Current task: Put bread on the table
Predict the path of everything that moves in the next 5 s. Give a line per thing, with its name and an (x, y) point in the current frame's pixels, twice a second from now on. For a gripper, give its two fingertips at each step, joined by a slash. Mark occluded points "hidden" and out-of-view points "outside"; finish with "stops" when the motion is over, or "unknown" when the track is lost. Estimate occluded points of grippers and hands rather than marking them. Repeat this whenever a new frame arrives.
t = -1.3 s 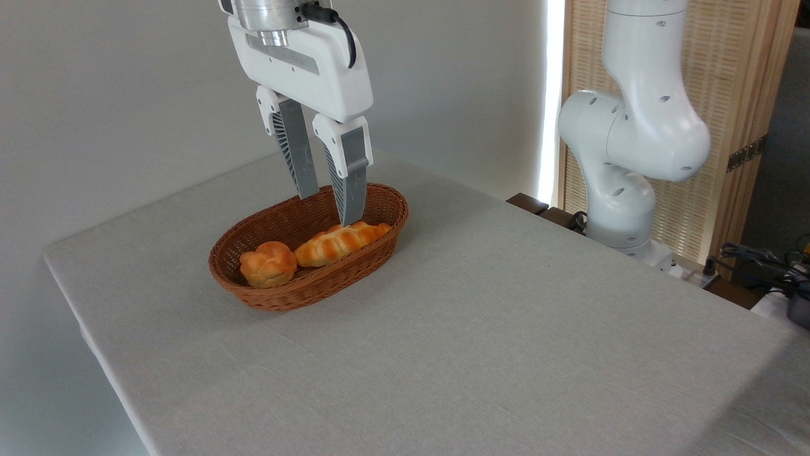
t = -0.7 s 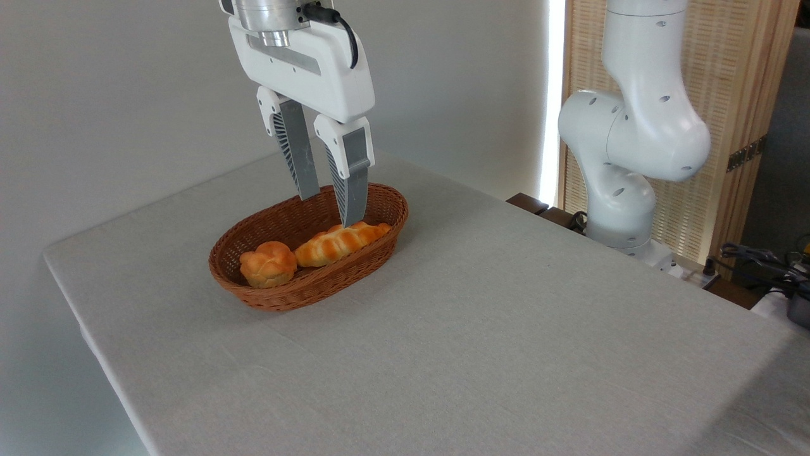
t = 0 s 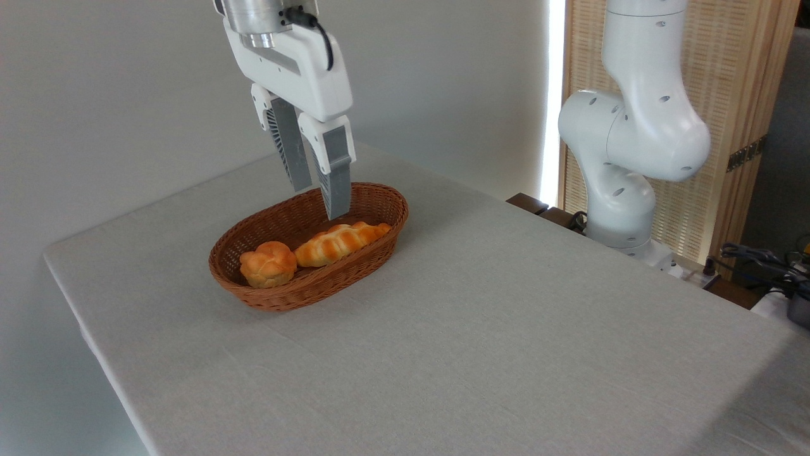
round bread roll: (268, 265) (268, 265) (268, 265) (268, 265) (268, 265) (268, 265) (271, 270) (283, 289) (296, 308) (301, 343) (301, 361)
robot gripper: (339, 215)/(302, 187) (307, 220)/(282, 191) (278, 243)/(266, 214) (273, 263)/(265, 236) (276, 274)/(268, 247) (276, 274)/(269, 252) (278, 272)/(272, 261) (292, 289)/(285, 278) (307, 306)/(298, 296) (313, 344)/(299, 322) (310, 350)/(288, 317)

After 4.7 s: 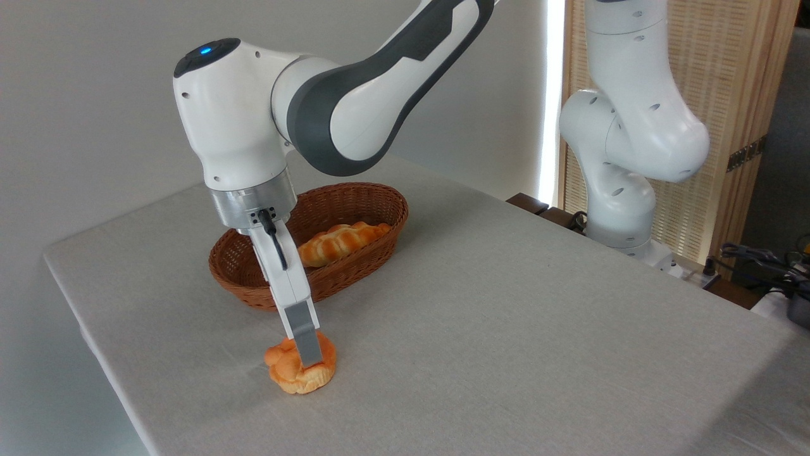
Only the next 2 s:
robot gripper: (313, 365)/(296, 334) (308, 341)/(282, 305) (324, 294)/(292, 262) (340, 247)/(302, 219) (345, 250)/(305, 221)

